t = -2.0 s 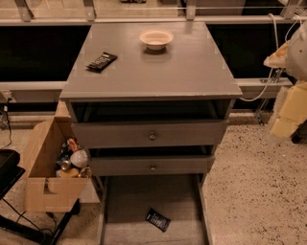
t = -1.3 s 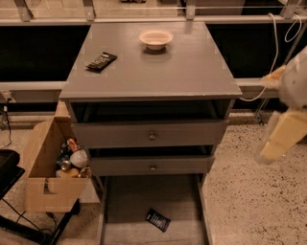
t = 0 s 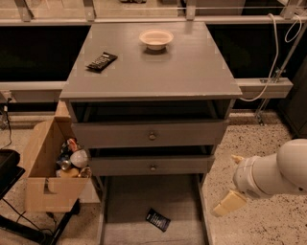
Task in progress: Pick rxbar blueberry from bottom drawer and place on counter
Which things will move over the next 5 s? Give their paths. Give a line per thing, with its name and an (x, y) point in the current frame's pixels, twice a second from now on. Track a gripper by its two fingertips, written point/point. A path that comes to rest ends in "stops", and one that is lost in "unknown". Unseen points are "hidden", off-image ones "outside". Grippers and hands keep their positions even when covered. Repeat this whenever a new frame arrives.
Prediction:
robot gripper: (213, 213)/(232, 156) (207, 212)/(227, 158) (197, 215)/(214, 168) (191, 219)/(205, 177) (187, 220)/(201, 182) (184, 222)/(197, 183) (174, 226)/(184, 187) (164, 230)/(173, 192) (160, 231)/(168, 196) (158, 234)/(167, 200) (157, 236)/(166, 203)

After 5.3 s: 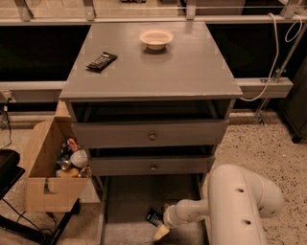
dark blue rxbar snack bar: (158, 220) (158, 220) (158, 220) (159, 218) (159, 218) (157, 218) (151, 209) (144, 196) (141, 181) (136, 153) (130, 129)
robot gripper: (155, 238)/(165, 205) (151, 236)/(163, 206) (151, 231)/(162, 207) (153, 223)/(160, 208) (154, 221)/(159, 209) (152, 221)/(157, 209) (146, 214)/(149, 201) (139, 202)/(140, 188) (134, 186)/(136, 170) (129, 158)/(132, 143) (122, 133)/(129, 117)

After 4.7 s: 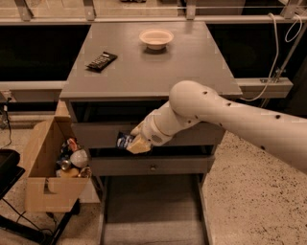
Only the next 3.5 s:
dark blue rxbar snack bar: (134, 144) (130, 128) (136, 113) (144, 94) (154, 76) (164, 67) (174, 74) (172, 75)
robot gripper: (128, 149)/(131, 134) (123, 132)/(130, 116) (127, 117)/(134, 102) (134, 98)/(141, 84) (145, 79)/(152, 66) (156, 69)/(163, 58) (166, 76)/(173, 67) (164, 76)/(171, 67)

